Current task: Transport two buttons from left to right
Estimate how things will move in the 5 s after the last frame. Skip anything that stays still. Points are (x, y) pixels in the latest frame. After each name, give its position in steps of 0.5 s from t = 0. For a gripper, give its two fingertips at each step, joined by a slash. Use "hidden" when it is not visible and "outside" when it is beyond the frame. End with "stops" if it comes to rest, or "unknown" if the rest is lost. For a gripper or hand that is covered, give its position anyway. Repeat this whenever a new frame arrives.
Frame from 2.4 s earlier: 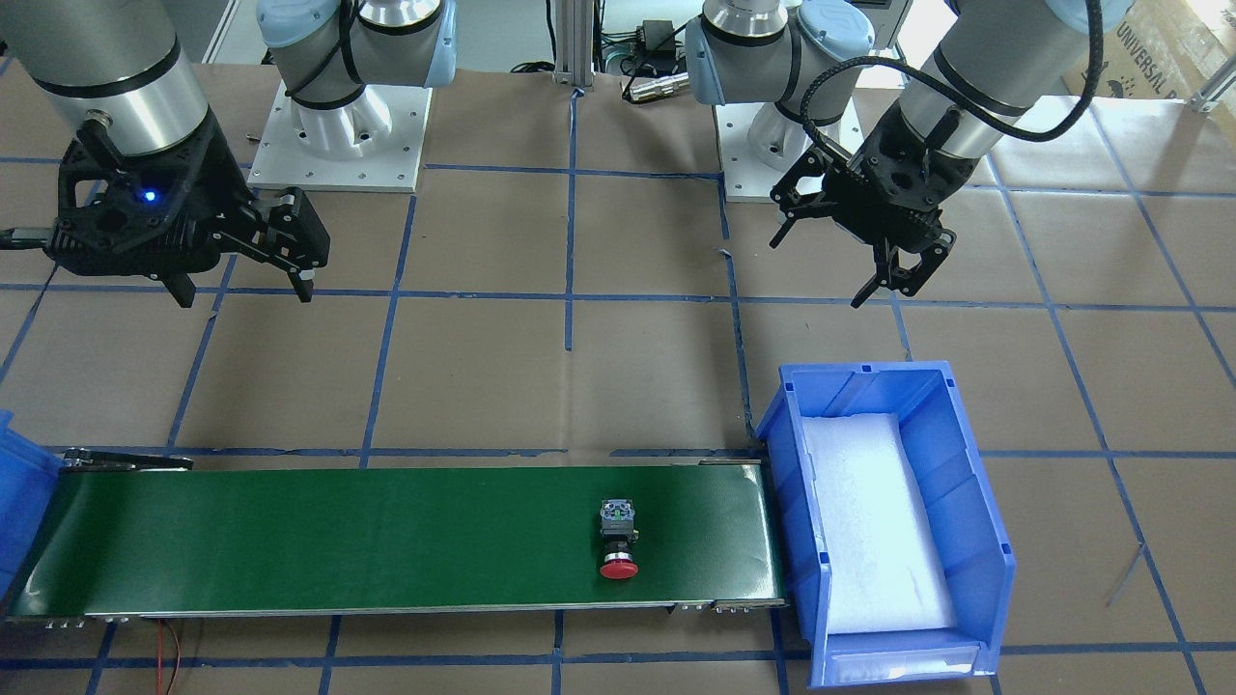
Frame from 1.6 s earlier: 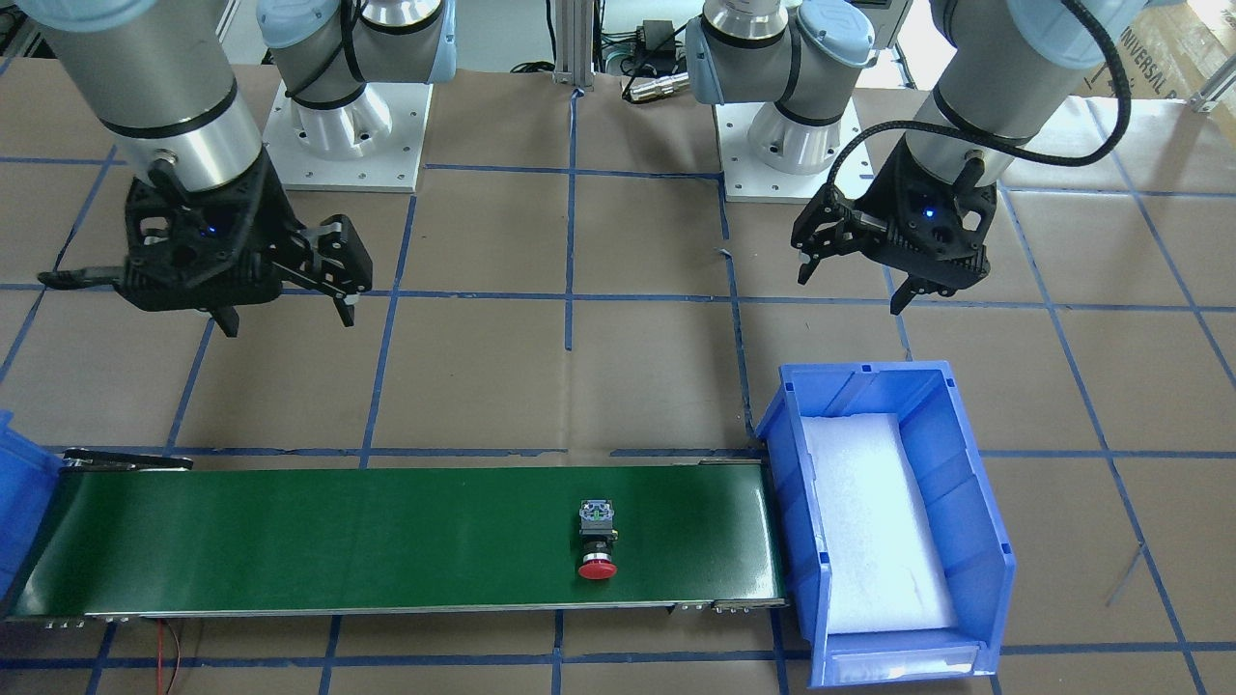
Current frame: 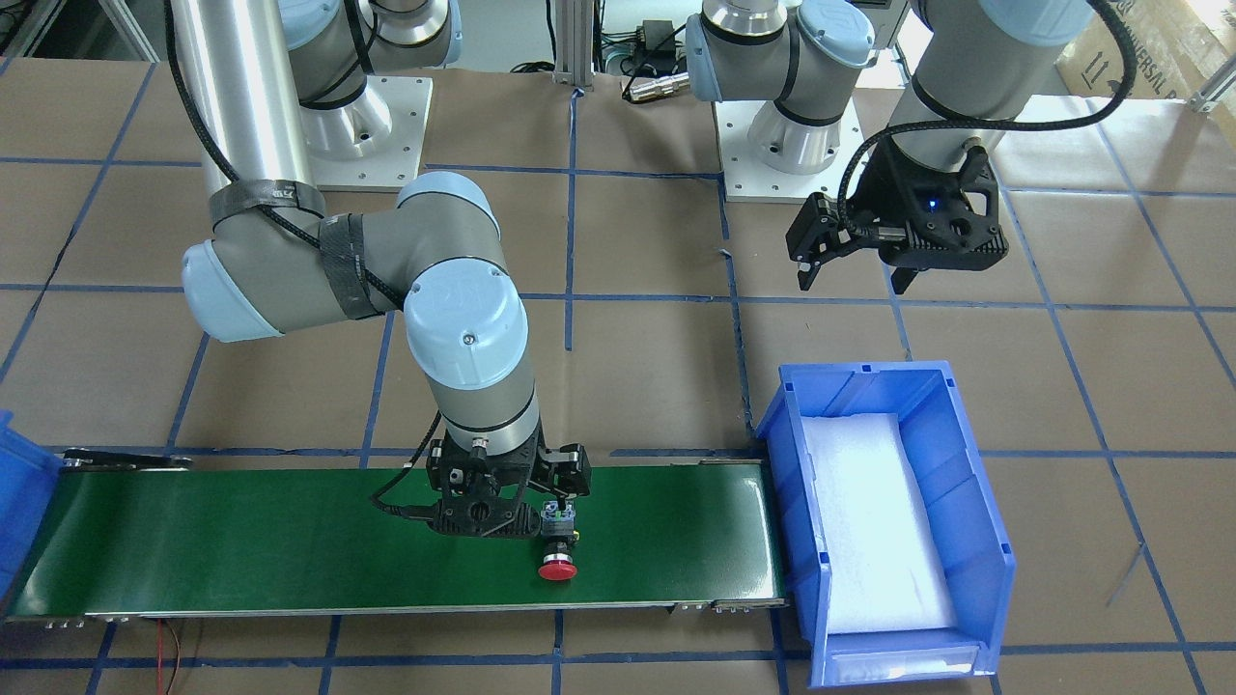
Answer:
red push button: (558, 541) (545, 541) (532, 541) (520, 542) (507, 544) (385, 543) (241, 541) hidden hidden hidden hidden
robot's left gripper: (889, 290)/(804, 287) (890, 293)/(803, 291) (895, 311)/(808, 308) (892, 318)/(805, 315) (889, 324)/(803, 321) stops
robot's right gripper: (561, 501)/(480, 497) (564, 505)/(484, 501) (565, 511)/(487, 507) (560, 515)/(487, 511) (534, 521)/(499, 520) (464, 537)/(426, 538) (265, 507)/(222, 510) (31, 486)/outside outside outside outside

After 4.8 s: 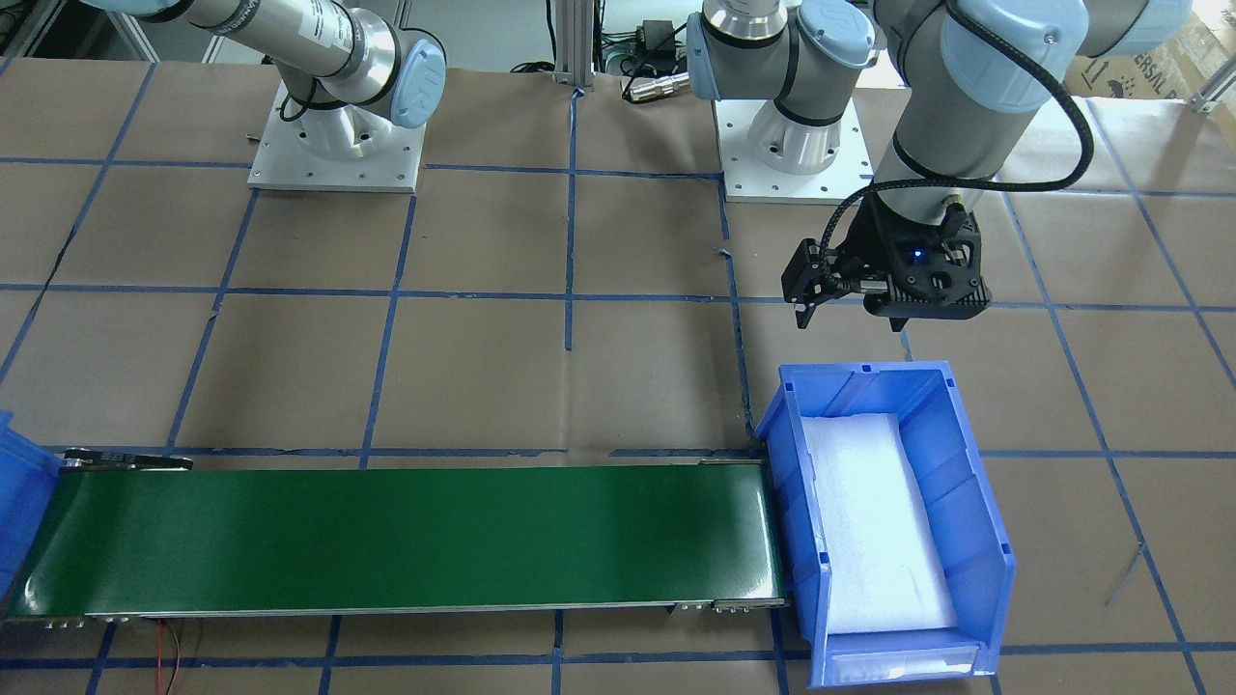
robot's left gripper: (887, 327)/(802, 324) (887, 328)/(802, 325) (887, 328)/(802, 325) (887, 328)/(802, 325) (886, 327)/(801, 324) (887, 325)/(802, 322) (886, 325)/(801, 322) (887, 325)/(802, 322) (886, 325)/(801, 322) (892, 302)/(805, 299) (892, 292)/(805, 290)
robot's right gripper: outside outside outside outside outside outside outside outside outside (182, 466)/(49, 510) (281, 337)/(165, 374)

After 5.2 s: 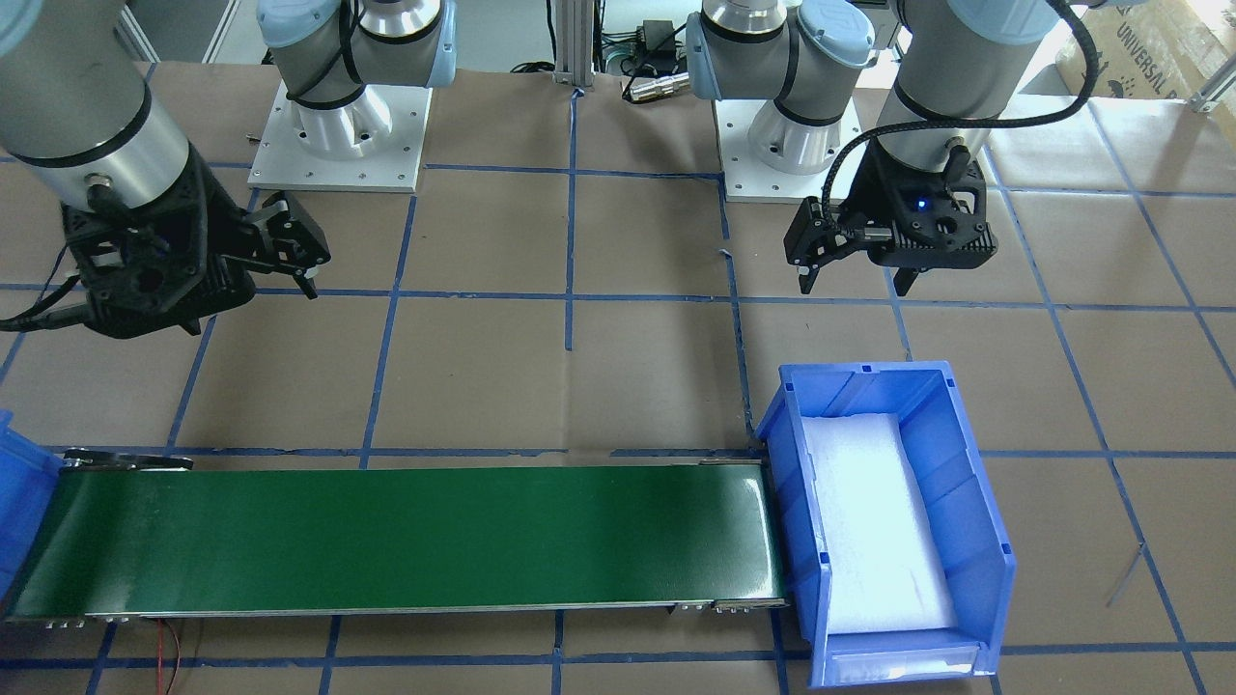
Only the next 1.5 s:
robot's right gripper: (308, 294)/(201, 327) (312, 259)/(207, 277) (300, 255)/(193, 270) (298, 255)/(191, 269)

